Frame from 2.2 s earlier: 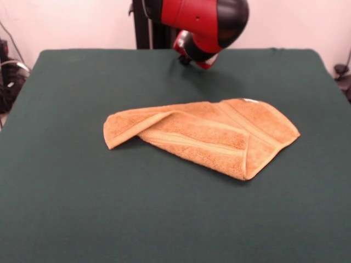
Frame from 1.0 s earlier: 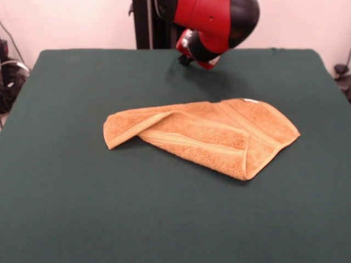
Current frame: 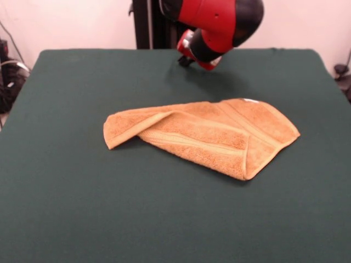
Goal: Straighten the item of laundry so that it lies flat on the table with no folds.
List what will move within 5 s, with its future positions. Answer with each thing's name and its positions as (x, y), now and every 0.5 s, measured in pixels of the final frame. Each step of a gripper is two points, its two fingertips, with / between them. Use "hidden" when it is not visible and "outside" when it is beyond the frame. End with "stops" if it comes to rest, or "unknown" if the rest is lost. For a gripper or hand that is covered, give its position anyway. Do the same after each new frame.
gripper: (180, 63)/(180, 63) (180, 65)/(180, 65) (177, 73)/(177, 73) (178, 99)/(178, 99) (187, 112)/(187, 112) (188, 116)/(188, 116) (190, 114)/(190, 114) (196, 111)/(196, 111) (207, 100)/(207, 100) (211, 99)/(211, 99) (212, 102)/(212, 102)

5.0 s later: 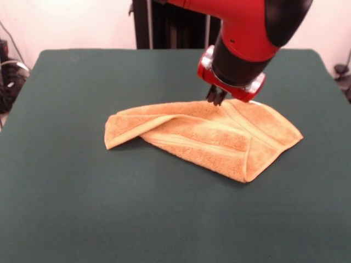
gripper: (212, 102)/(212, 102) (214, 108)/(214, 108) (213, 122)/(213, 122) (211, 135)/(211, 135) (214, 131)/(214, 131) (221, 116)/(221, 116) (226, 99)/(226, 99) (220, 107)/(220, 107) (219, 110)/(219, 110) (218, 110)/(218, 110) (216, 111)/(216, 111)

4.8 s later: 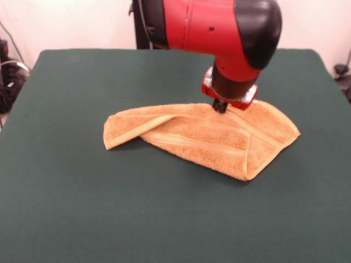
orange towel: (208, 135) (208, 136) (208, 136) (208, 136) (208, 136) (208, 137) (208, 139) (208, 139) (207, 140) (205, 144) (200, 155)
gripper: (217, 110)/(217, 110) (216, 111)/(216, 111) (216, 112)/(216, 112) (216, 112)/(216, 112) (216, 112)/(216, 112) (216, 114)/(216, 114) (216, 116)/(216, 116) (215, 116)/(215, 116) (215, 116)/(215, 116) (213, 118)/(213, 118) (205, 129)/(205, 129)

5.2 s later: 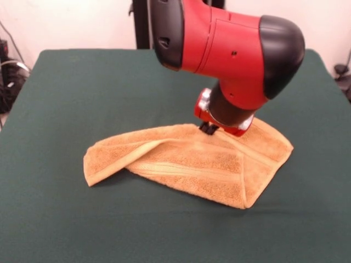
orange towel: (197, 161) (196, 164) (197, 165) (197, 165) (197, 165) (197, 167) (197, 168) (197, 169) (197, 170) stops
gripper: (204, 132)/(204, 132) (203, 135)/(203, 135) (204, 136)/(204, 136) (205, 136)/(205, 136) (206, 140)/(206, 140) (200, 153)/(200, 153) (200, 154)/(200, 154) (200, 155)/(200, 155) (199, 157)/(199, 157) stops

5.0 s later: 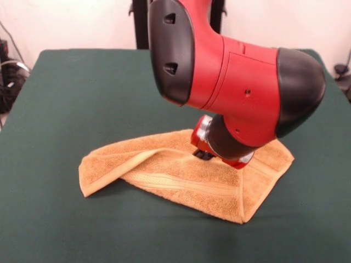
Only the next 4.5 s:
orange towel: (196, 172) (194, 177) (186, 198) (178, 223) (173, 250) (172, 253) (171, 250) (172, 241) (171, 233) (170, 229)
gripper: (198, 159)/(198, 159) (197, 163)/(197, 163) (190, 183)/(190, 183) (187, 204)/(187, 204) (182, 238)/(182, 238) (182, 237)/(182, 237) (181, 229)/(181, 229) (184, 218)/(184, 218) (184, 207)/(184, 207) (184, 205)/(184, 205)

